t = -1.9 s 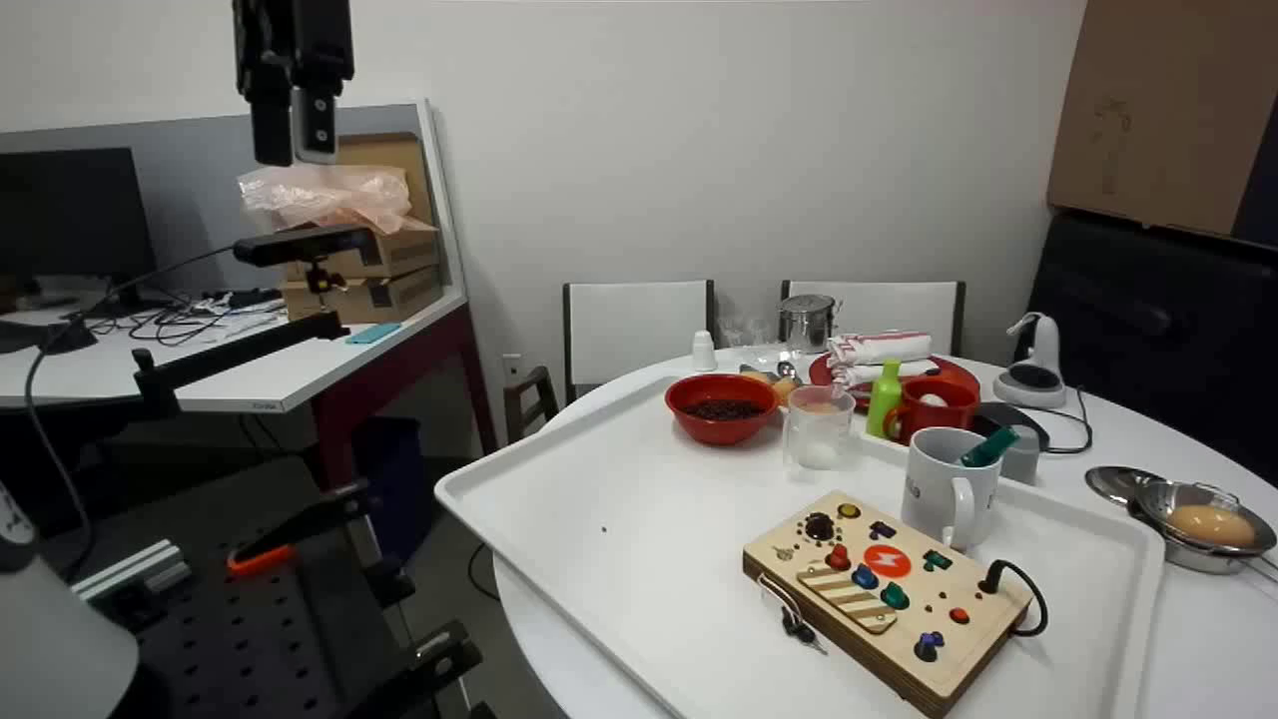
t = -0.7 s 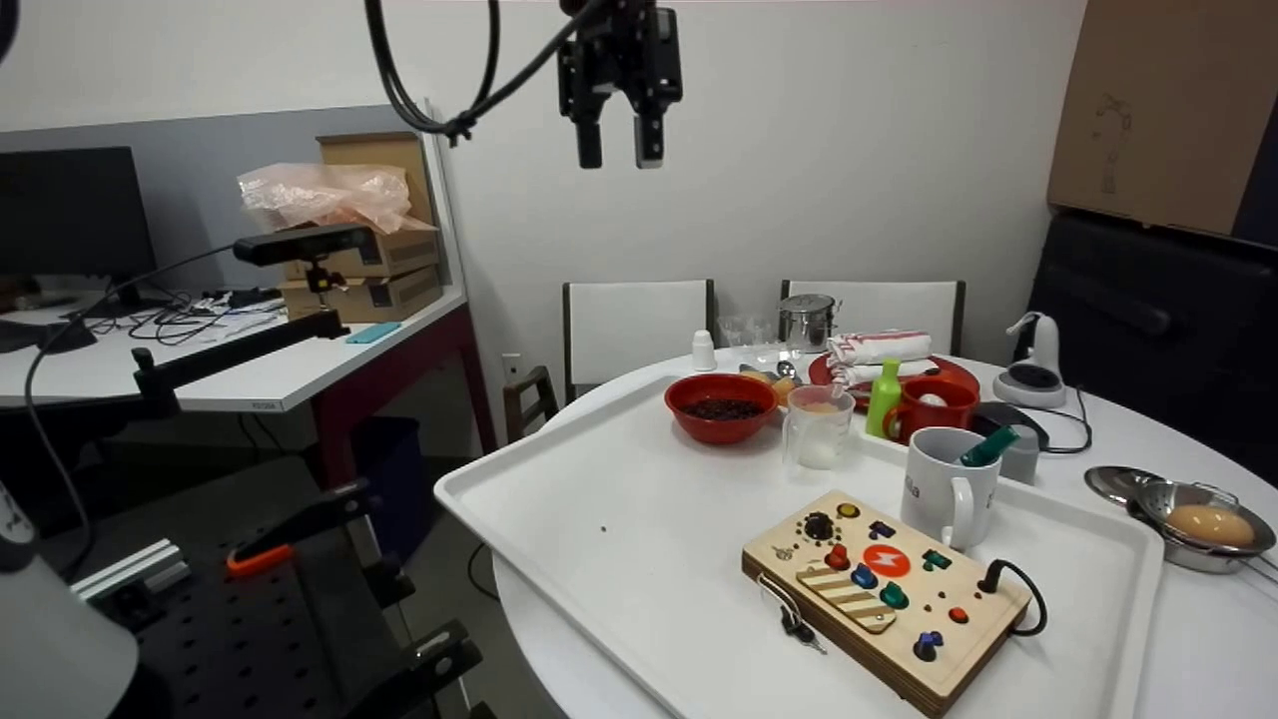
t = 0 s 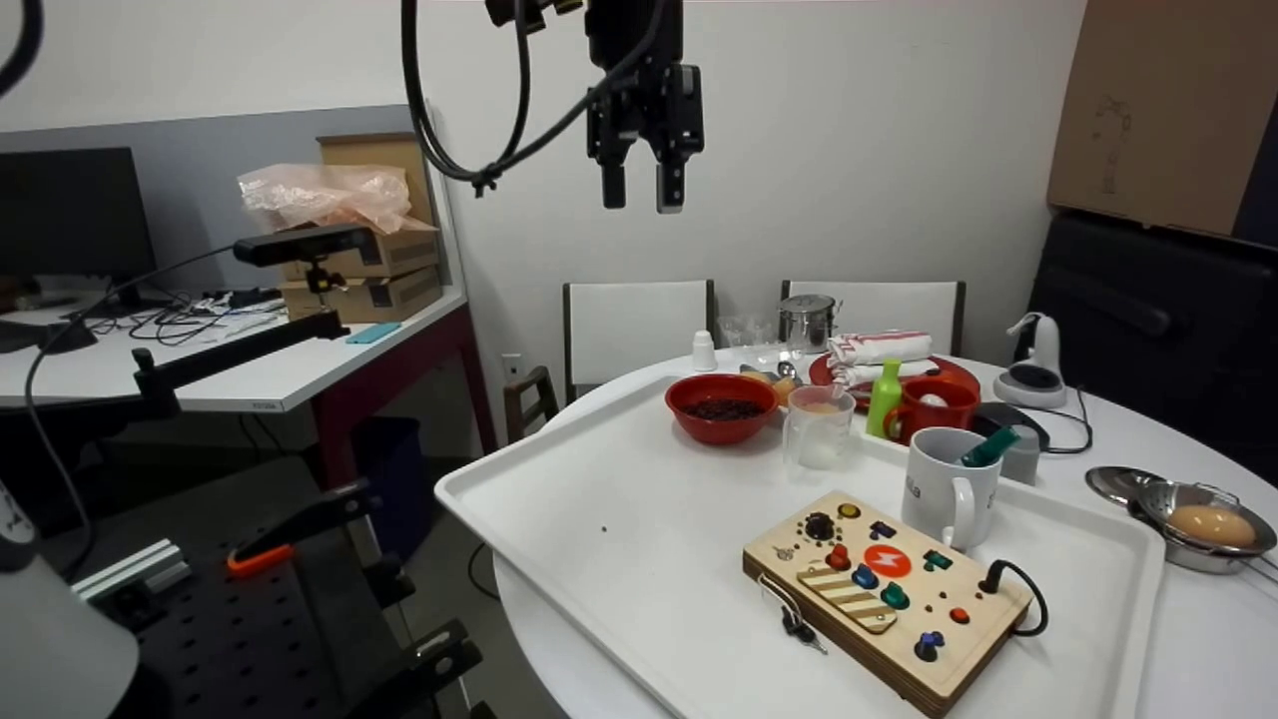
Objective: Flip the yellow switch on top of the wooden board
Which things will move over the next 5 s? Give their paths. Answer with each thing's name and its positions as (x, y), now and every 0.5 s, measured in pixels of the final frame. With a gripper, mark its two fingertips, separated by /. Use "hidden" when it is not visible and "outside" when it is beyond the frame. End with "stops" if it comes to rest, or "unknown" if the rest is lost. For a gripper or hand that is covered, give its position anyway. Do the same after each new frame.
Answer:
gripper: (671, 213)/(619, 210) (752, 303)/(701, 285) (799, 350)/(760, 333) (802, 356)/(773, 343) (792, 356)/(781, 351) (819, 369)/(819, 369) (838, 399)/(837, 399) (833, 407)/(832, 407) (828, 450)/(827, 450) (846, 463)/(845, 462) (848, 465)/(848, 464)

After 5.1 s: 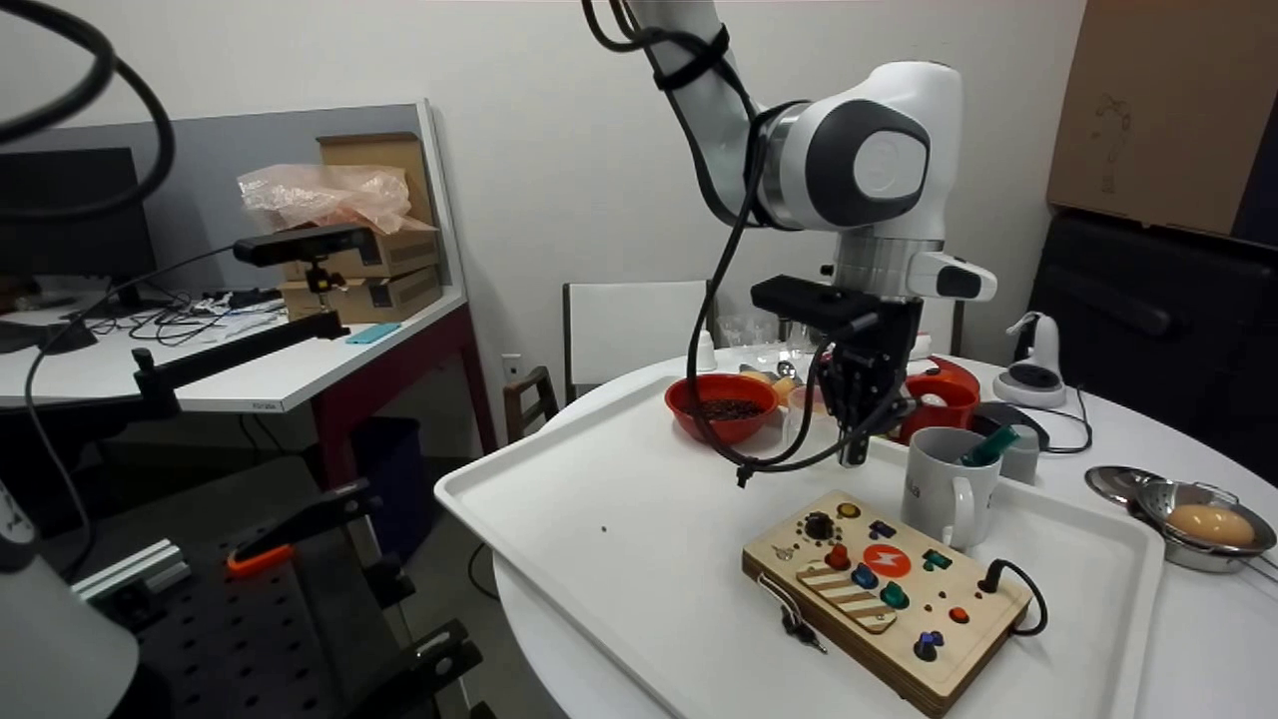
gripper: (850, 466)/(850, 466) (865, 485)/(865, 485) (847, 492)/(847, 492) (846, 505)/(846, 505) (853, 500)/(852, 499) (851, 502)/(851, 502) (850, 507)/(850, 507) (851, 507)/(850, 507) (853, 511)/(852, 511) (858, 512)/(857, 511) (874, 477)/(874, 476)

